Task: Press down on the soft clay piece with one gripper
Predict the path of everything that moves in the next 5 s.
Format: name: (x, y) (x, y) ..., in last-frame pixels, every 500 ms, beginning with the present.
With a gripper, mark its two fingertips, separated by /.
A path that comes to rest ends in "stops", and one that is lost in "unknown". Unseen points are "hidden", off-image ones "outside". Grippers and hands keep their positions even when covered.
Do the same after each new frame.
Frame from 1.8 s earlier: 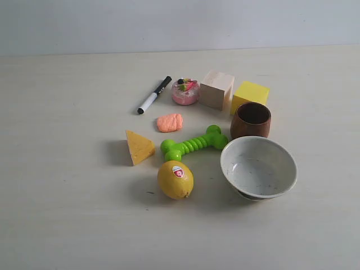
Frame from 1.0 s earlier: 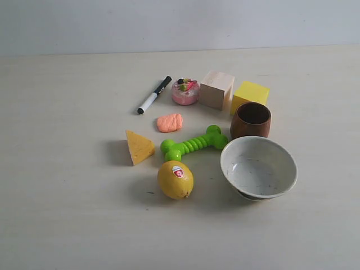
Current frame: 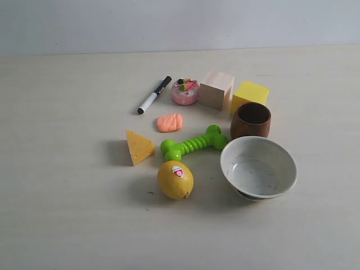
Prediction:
robot's left gripper: outside outside outside outside (98, 12)/(98, 12) (73, 9)/(73, 9) (109, 26)/(110, 26) (123, 35)/(123, 35) (151, 27)/(151, 27) (165, 56)/(165, 56) (185, 75)/(185, 75)

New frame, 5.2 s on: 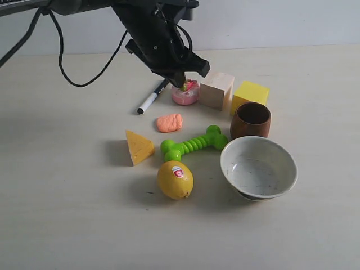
robot's left gripper: (183, 85)/(184, 85) (179, 96)/(179, 96) (177, 108)/(177, 108) (175, 112)/(176, 112) (173, 120)/(173, 120) (171, 122)/(171, 122) (170, 125)/(170, 125) (169, 129)/(170, 129) stops

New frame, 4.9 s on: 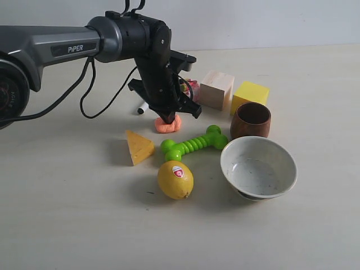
robot's left gripper: (169, 130)/(169, 130) (170, 125)/(171, 125) (171, 122)/(171, 122) (173, 113)/(173, 113) (173, 106)/(174, 106) (172, 86)/(172, 86) (162, 77)/(162, 77) (144, 55)/(144, 55) (62, 1)/(62, 1) outside outside

